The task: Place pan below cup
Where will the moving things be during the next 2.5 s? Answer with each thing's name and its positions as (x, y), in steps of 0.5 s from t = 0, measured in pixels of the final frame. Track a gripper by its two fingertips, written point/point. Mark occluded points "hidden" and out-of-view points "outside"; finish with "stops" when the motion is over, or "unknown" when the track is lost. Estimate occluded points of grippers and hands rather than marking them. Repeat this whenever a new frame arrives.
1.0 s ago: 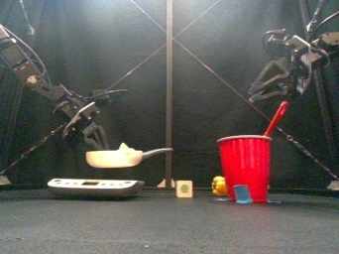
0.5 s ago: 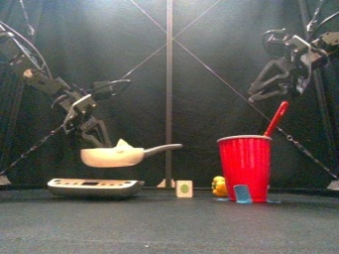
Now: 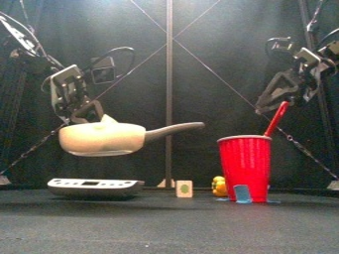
cream pan with gray handle: (106, 139) (160, 138) (213, 148) (266, 159) (281, 177) (286, 188)
green apple slice: (108, 126) (164, 124) (221, 132) (278, 140) (288, 156) (293, 165)
robot's left gripper: (117, 144)/(117, 139) (160, 143)/(162, 138) (203, 146)/(207, 140) (234, 159)/(240, 154) (239, 170)/(246, 165) (238, 177)/(249, 170)
robot's right gripper: (257, 100)/(257, 112) (260, 91)/(259, 103) stops

